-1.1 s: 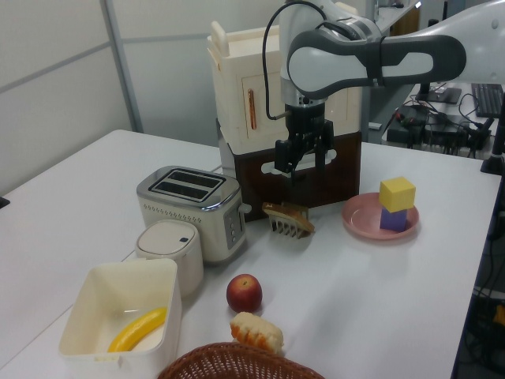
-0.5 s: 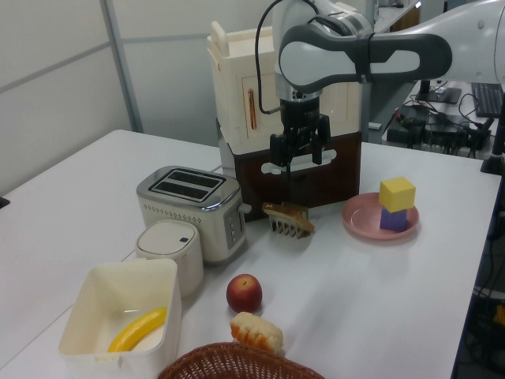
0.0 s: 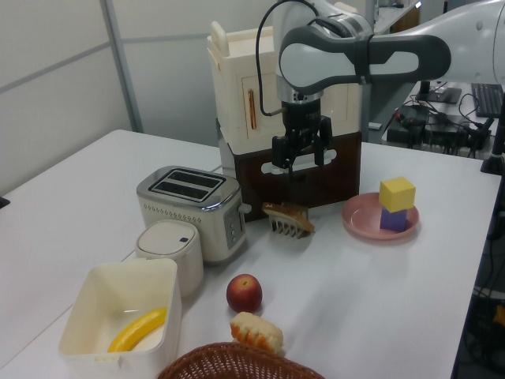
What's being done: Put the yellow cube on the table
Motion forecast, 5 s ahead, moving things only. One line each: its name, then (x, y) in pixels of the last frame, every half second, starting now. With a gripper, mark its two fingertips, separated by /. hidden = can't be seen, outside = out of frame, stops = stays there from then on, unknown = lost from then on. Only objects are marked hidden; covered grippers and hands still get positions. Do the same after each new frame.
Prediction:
yellow cube: (397, 194) (397, 194) (397, 194) (397, 194) (397, 194) (396, 194) (386, 194) (345, 202) (313, 241) (317, 266) (328, 281)
gripper: (319, 165)/(291, 181) (362, 161)/(328, 170) (403, 163)/(370, 169) (410, 172)/(379, 179) (410, 181)/(379, 188) (404, 186)/(383, 192) (399, 184)/(381, 190) (350, 188)/(332, 195) (311, 241)/(294, 252) (314, 243)/(297, 258) (319, 235)/(294, 258)

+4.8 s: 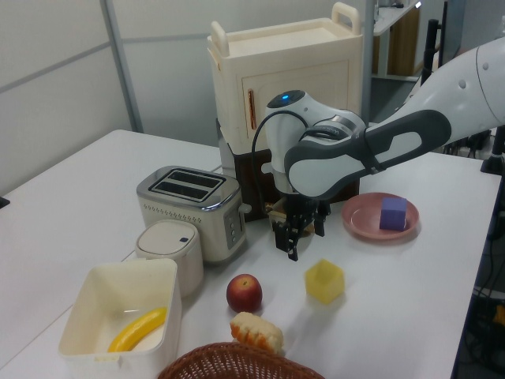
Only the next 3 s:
gripper: (319, 235)/(294, 258) (315, 227)/(290, 249) (333, 154)/(305, 172) (333, 142)/(304, 154) (322, 158)/(294, 172) stops

